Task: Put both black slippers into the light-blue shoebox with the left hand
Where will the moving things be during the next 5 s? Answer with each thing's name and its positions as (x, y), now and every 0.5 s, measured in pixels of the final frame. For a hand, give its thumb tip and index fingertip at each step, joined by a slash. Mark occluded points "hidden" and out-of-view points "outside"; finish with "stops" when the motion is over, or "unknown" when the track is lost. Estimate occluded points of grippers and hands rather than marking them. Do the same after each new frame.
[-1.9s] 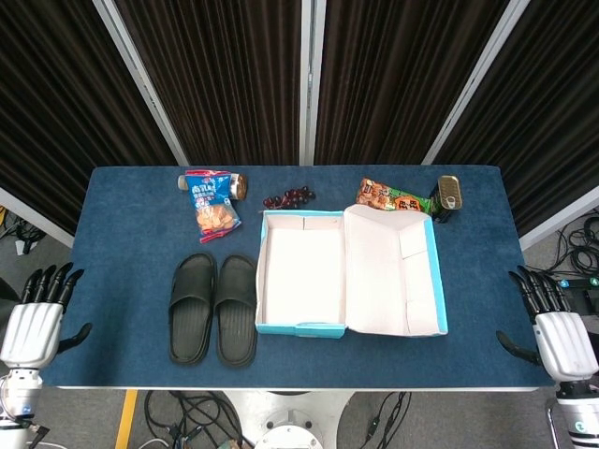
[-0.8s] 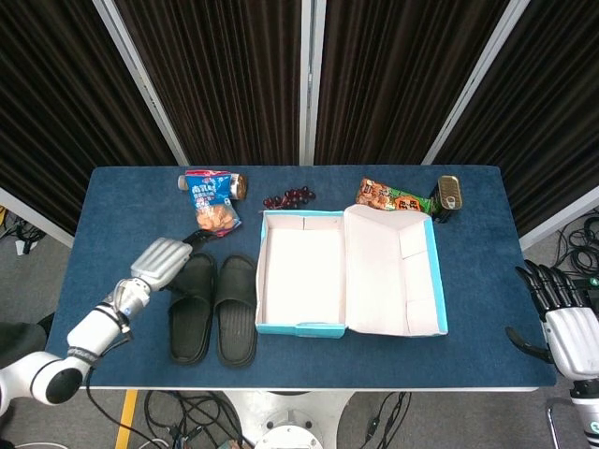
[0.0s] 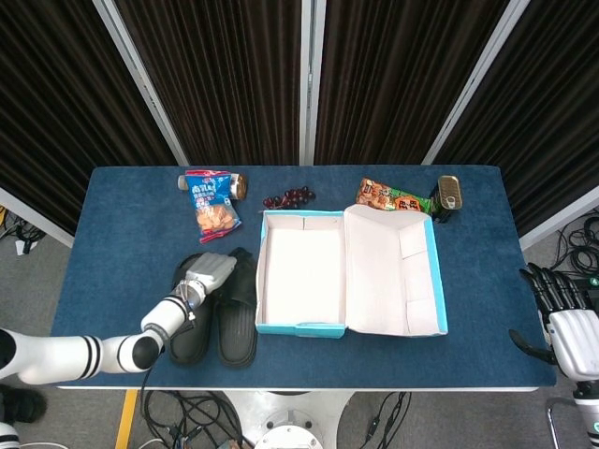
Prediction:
black slipper: (236, 311) (237, 310) (225, 295) (222, 263) (290, 259) (315, 256) (322, 260) (327, 271) stops
left robot hand: (231, 291)/(251, 255) (231, 289)/(247, 259) (216, 281)/(229, 245) (206, 254)/(212, 212) (278, 246)/(288, 205) (303, 246)/(311, 207) (308, 252)/(317, 213) (313, 266)/(320, 225) (311, 271)/(321, 222) (305, 271)/(326, 215) (232, 279)/(248, 226)
right robot hand: (510, 331)/(520, 270) (510, 331)/(520, 269) (509, 329)/(518, 268) (509, 327)/(518, 266) (508, 324)/(516, 262) (510, 320)/(517, 259) (512, 321)/(519, 259) (514, 322)/(522, 259) (515, 323)/(523, 260) (516, 323)/(524, 261) (511, 323)/(519, 262)

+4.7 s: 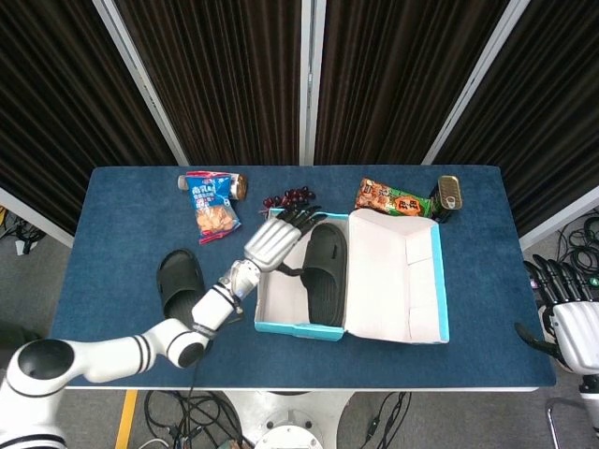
black slipper: (184, 302) (184, 302) (184, 302) (186, 307) (197, 276) (248, 261) (305, 254) (305, 260) (302, 273) (299, 276) (297, 274)
left robot hand: (303, 271)/(326, 216) (185, 283)/(197, 232) (176, 297)/(183, 254) (178, 298)/(184, 263) (187, 272)/(188, 229) (236, 255)/(239, 210) (293, 251)/(299, 203) (293, 259)/(300, 211) (289, 268)/(296, 225) (284, 273)/(292, 227) (276, 272)/(298, 218)
right robot hand: (516, 324)/(524, 261) (508, 323)/(515, 262) (505, 324)/(511, 263) (507, 326)/(515, 265) (507, 325)/(515, 264) (509, 325)/(517, 264) (513, 326)/(521, 264) (513, 326)/(521, 264) (513, 326)/(522, 264) stops

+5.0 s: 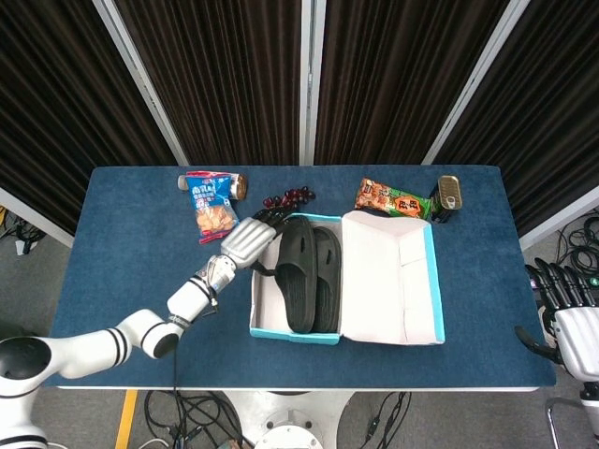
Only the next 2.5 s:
black slipper: (297, 274) (297, 274) (298, 274) (285, 271) (276, 268) (274, 268)
left robot hand: (276, 272)/(298, 218) (278, 272)/(301, 238) (288, 284)/(312, 247) (277, 287)/(299, 251) (260, 277)/(278, 242) (243, 259)/(259, 225)

